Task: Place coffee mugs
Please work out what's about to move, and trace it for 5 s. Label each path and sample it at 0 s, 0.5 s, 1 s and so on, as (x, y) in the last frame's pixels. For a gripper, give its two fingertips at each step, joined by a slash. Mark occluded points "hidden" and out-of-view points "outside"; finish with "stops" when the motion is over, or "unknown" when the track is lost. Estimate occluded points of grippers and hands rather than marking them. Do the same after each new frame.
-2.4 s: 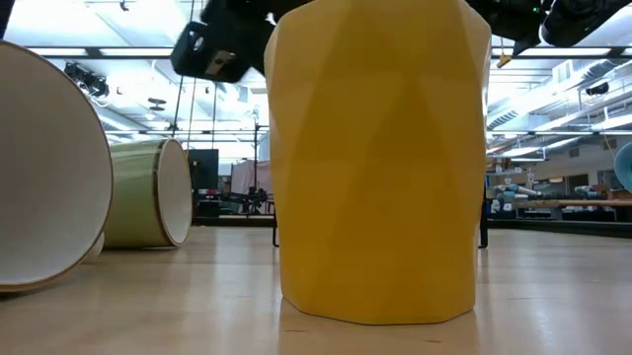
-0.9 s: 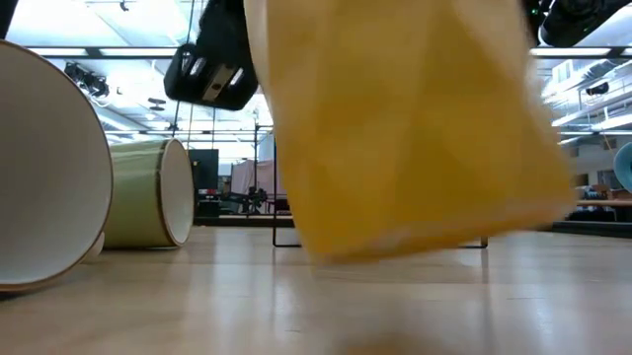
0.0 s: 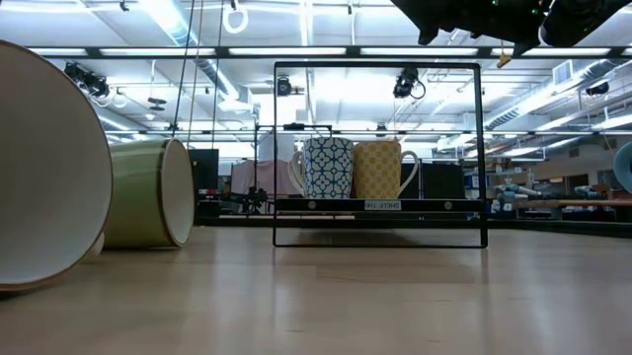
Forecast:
yellow faceted mug: hidden hidden (320, 80) (320, 96) (319, 124) (318, 152) (318, 164) stops
robot's left gripper: outside outside (284, 67)/(287, 65) (291, 107)/(294, 106) (290, 145)/(294, 144) (289, 153)/(293, 152) (289, 153)/(294, 152) (283, 153)/(300, 150) (282, 126)/(299, 121) (275, 55)/(281, 44) (213, 69)/(212, 60)
robot's right gripper: outside/(386, 2) outside/(386, 2) outside/(386, 2) outside/(386, 5) outside/(385, 8) outside/(385, 8) outside/(385, 8) (390, 1)/(385, 11) (389, 4)/(384, 14) (388, 20)/(383, 30) outside

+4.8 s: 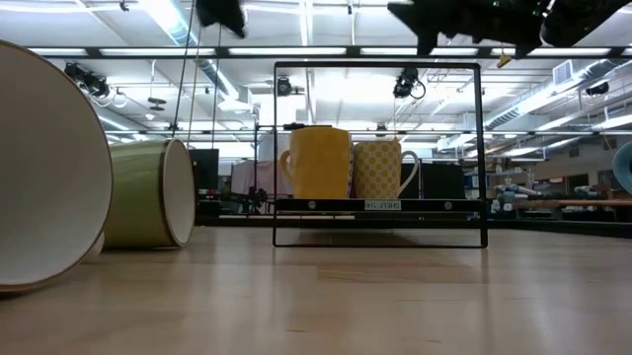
light blue mug: (629, 167) (629, 167) (629, 167) (629, 167) (629, 167) (629, 167) (629, 167) (628, 167) (627, 168) (629, 141) (619, 92)
robot's left gripper: (243, 38)/(243, 27) (194, 82)/(192, 73) (221, 54)/(219, 42) stops
robot's right gripper: outside/(384, 11) outside/(389, 5) outside/(483, 1) outside/(583, 26) outside/(627, 88) outside outside outside outside outside outside

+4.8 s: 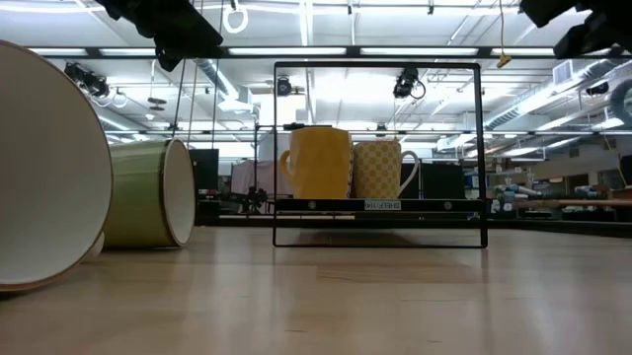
light blue mug: (628, 102) (604, 77) (512, 117) (440, 148) (410, 160) (399, 163) (395, 166) (386, 167) (379, 166) stops
robot's left gripper: (222, 53)/(221, 41) (222, 53)/(221, 41) (222, 53)/(221, 41) (224, 51)/(223, 38) (225, 48)/(224, 36) (226, 48)/(224, 36) (226, 48)/(224, 36) (226, 48)/(224, 36) (226, 48)/(224, 36) (226, 48)/(224, 36) (238, 17)/(237, 1)
robot's right gripper: outside (603, 80)/(603, 80) (520, 115)/(521, 115) (454, 139)/(455, 139) (425, 150)/(426, 150) (417, 152)/(419, 152) (408, 149)/(413, 151) (396, 143)/(407, 149) (385, 136)/(398, 143) (391, 97)/(401, 107) (408, 60)/(414, 70)

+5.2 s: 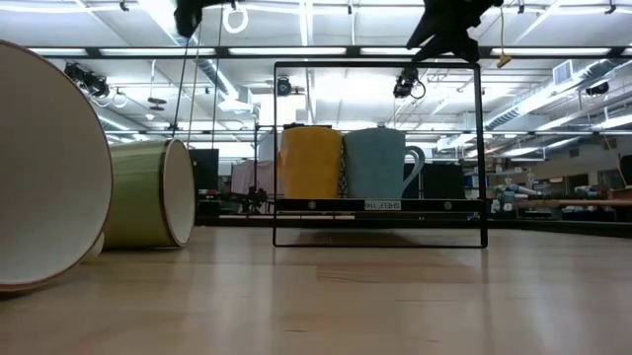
teal mug with white handle: (25, 166) (25, 166) (25, 166) (25, 166) (25, 166) (25, 166) (30, 169) (71, 186) (146, 190) (181, 191) (176, 192)
light green mug: (130, 193) (130, 193) (130, 193) (130, 193) (130, 193) (130, 193) (130, 193) hidden hidden (103, 197) (102, 198)
robot's left gripper: outside outside outside outside outside outside outside outside (26, 154)/outside (59, 151)/(35, 136) (49, 152)/(22, 136)
robot's right gripper: (403, 56)/(408, 65) (389, 31)/(392, 42) outside outside outside outside outside/(223, 14) (228, 29)/(240, 70) (254, 95)/(267, 124) (263, 111)/(276, 137) (260, 88)/(272, 120)

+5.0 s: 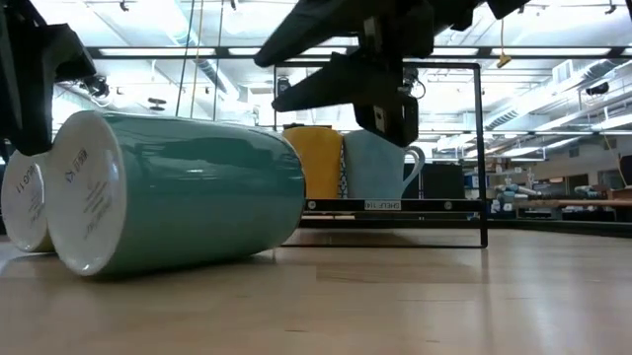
teal mug with white handle: (176, 192) (177, 193) (184, 193) (186, 192) (186, 191) (189, 189) (195, 180) hidden hidden hidden hidden
robot's left gripper: (49, 152)/(22, 136) (49, 144)/(23, 124) (68, 162)/(59, 150) (73, 165)/(71, 155) (81, 160)/(80, 148) (83, 158)/(82, 144) (86, 155)/(85, 140) outside outside outside outside
robot's right gripper: (260, 88)/(272, 120) (270, 64)/(282, 93) (288, 86)/(300, 113) (298, 111)/(313, 135) (293, 109)/(308, 131) (244, 135)/(261, 161) (235, 125)/(236, 127) (247, 92)/(248, 95) outside outside outside

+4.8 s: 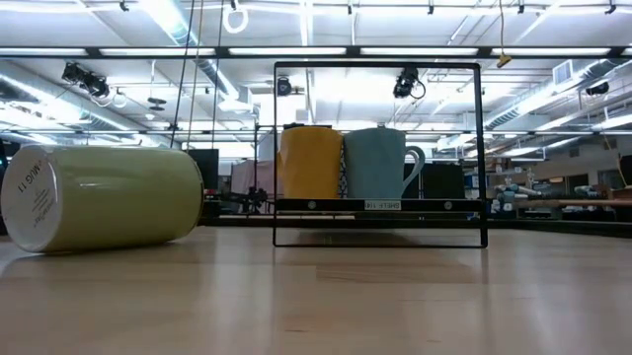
teal mug with white handle: hidden hidden (342, 2) (332, 44) (325, 85) (328, 119) (330, 135) (329, 137) (330, 143) stops
robot's left gripper: outside outside (180, 31)/(182, 4) (191, 51)/(196, 29) (192, 50)/(197, 28) (192, 50)/(197, 28) (192, 50)/(196, 28) (191, 50)/(196, 28) (191, 50)/(196, 28) (191, 51)/(196, 28) (185, 96)/(192, 88)
robot's right gripper: outside outside outside (354, 53)/(352, 53) (368, 82)/(366, 82) (365, 110)/(363, 109) (370, 127)/(367, 127) (371, 127)/(364, 126) (371, 127)/(357, 125) (368, 123)/(349, 120) (373, 61)/(356, 57)

